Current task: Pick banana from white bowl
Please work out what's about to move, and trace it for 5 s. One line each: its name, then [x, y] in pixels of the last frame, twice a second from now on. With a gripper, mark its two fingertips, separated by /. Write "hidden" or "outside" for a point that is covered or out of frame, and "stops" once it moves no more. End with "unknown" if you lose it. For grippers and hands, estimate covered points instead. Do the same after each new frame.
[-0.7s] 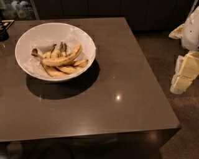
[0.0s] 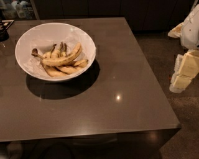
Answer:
robot gripper: [175, 91]/[169, 35] [167, 84]/[155, 32] [158, 78]/[142, 29] [157, 77]/[141, 28] [141, 68]/[121, 23] [122, 59]/[97, 19] [113, 55]/[88, 18] [105, 53]/[80, 16] [92, 50]/[67, 16] [89, 51]/[66, 16] [86, 55]/[62, 21]

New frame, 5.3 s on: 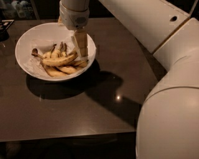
spotted yellow banana: [61, 59] [61, 59] [61, 59] [61, 59] [60, 58] [60, 57] [63, 56] [66, 55] [70, 54] [75, 57] [80, 63]
robot gripper: [83, 58]/[60, 24] [80, 61]/[60, 34] [77, 64]/[62, 44] [75, 65]/[63, 50] [74, 64]/[64, 53] [72, 62]/[66, 53] [74, 61]/[69, 52] [78, 60]/[73, 49] [82, 58]/[77, 47] [85, 64]/[81, 50] [89, 73]/[86, 57]

